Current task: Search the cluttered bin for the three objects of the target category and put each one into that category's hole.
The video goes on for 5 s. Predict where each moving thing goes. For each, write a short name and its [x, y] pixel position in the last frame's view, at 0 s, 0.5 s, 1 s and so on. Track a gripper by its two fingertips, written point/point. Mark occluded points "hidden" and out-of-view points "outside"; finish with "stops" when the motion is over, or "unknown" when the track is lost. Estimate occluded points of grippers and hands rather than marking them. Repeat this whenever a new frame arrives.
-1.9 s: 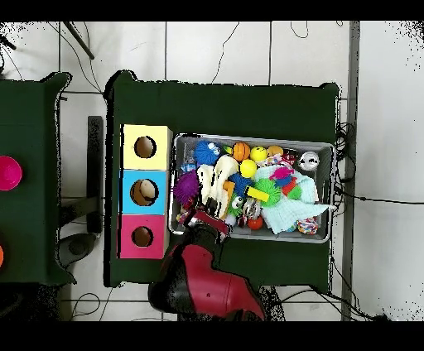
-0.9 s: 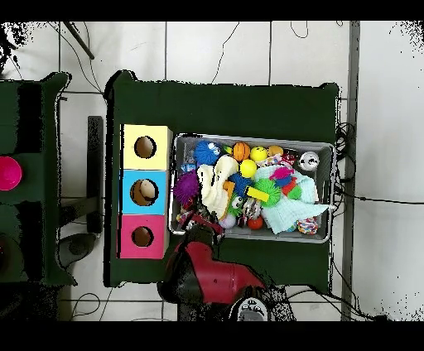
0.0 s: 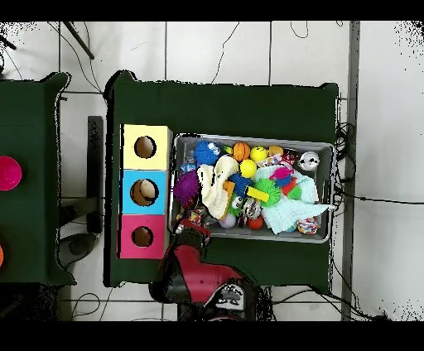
gripper: [194, 210]/[206, 215] [193, 213]/[204, 218] [193, 211]/[204, 216] [197, 202]/[208, 210] [203, 201]/[213, 209] [214, 201]/[225, 210] [225, 207]/[236, 215] [227, 210]/[237, 218] [214, 206]/[225, 213] [208, 204]/[218, 211] [209, 205]/[209, 205]

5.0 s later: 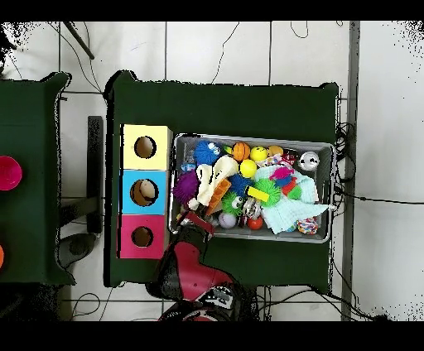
cream cloth: [211, 181] [211, 181] [212, 181] [216, 183] [217, 175] [220, 174] [227, 178] [231, 181] [240, 184] [250, 184] [252, 185]
long orange toy brick: [217, 197] [215, 195] [215, 194] [225, 195] [237, 192] [249, 192] [256, 190] [264, 185] [276, 184] [287, 186] [290, 187]
gripper: [209, 205]/[209, 205] [206, 204]/[206, 204] [206, 203]/[206, 203] [217, 205]/[217, 205] [228, 200]/[228, 200] [237, 202]/[237, 202] [244, 199]/[244, 199] [250, 195]/[250, 195] [260, 194]/[260, 194] [274, 198]/[274, 198] [277, 198]/[277, 198]

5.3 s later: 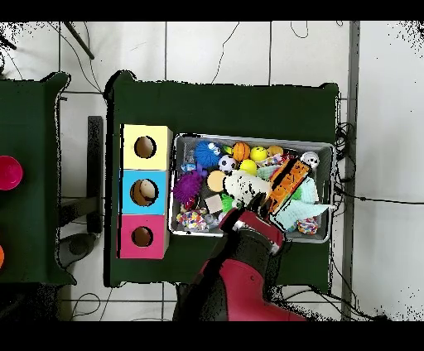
cream cloth: [248, 188] [246, 184] [249, 186] [253, 184] [251, 181] [249, 175] [245, 171] [242, 169] [241, 168] [240, 169] [239, 171]
long orange toy brick: [288, 185] [285, 183] [285, 182] [287, 180] [280, 175] [265, 170] [251, 157] [245, 148] [242, 144] [236, 143] [231, 152]
gripper: [274, 197]/[274, 197] [270, 196]/[270, 196] [274, 194]/[274, 194] [275, 193]/[275, 193] [269, 188]/[269, 188] [254, 182]/[254, 182] [243, 167]/[243, 167] [237, 158]/[237, 158] [236, 155]/[236, 155] [230, 153]/[230, 153] [223, 163]/[223, 163]

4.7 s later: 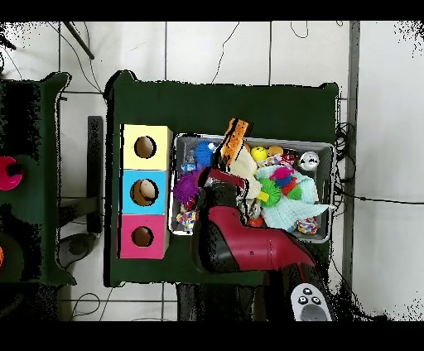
cream cloth: [240, 170] [238, 172] [230, 183] [229, 195] [223, 201] [217, 203] stops
long orange toy brick: [233, 143] [230, 158] [244, 195] [247, 212] [225, 215] [197, 209] [197, 209] [207, 210] [215, 204] [225, 193] [229, 187]
gripper: [227, 155]/[227, 155] [220, 170]/[220, 170] [233, 204]/[233, 204] [236, 223]/[236, 223] [215, 228]/[215, 228] [190, 222]/[190, 222] [189, 218]/[189, 218] [197, 220]/[197, 220] [204, 215]/[204, 215] [215, 203]/[215, 203] [217, 196]/[221, 198]

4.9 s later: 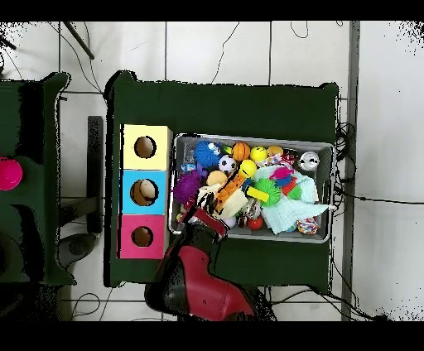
long orange toy brick: [230, 188] [225, 184] [222, 182] stops
gripper: [218, 197]/[220, 198] [215, 191]/[226, 200] [216, 189]/[228, 197] [230, 187]/[242, 196] [249, 187]/[261, 196] [251, 162]/[264, 170] [253, 142]/[265, 150] [251, 141]/[264, 147] [246, 125]/[260, 128] [252, 109]/[266, 112] [272, 112]/[285, 114]

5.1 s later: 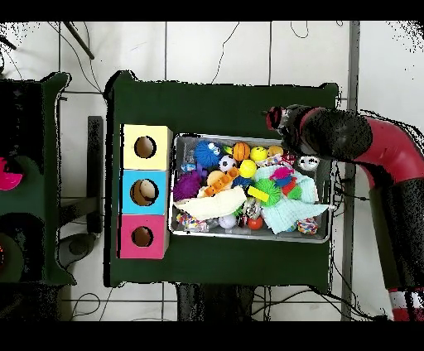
gripper: [275, 113]/[289, 115] [285, 116]/[298, 117] [280, 120]/[293, 120] [281, 121]/[294, 122] [279, 125]/[292, 125] [272, 130]/[285, 130] [267, 132]/[280, 131] [267, 131]/[280, 130] [268, 133]/[280, 132] [270, 137]/[282, 137] [268, 139]/[280, 139]

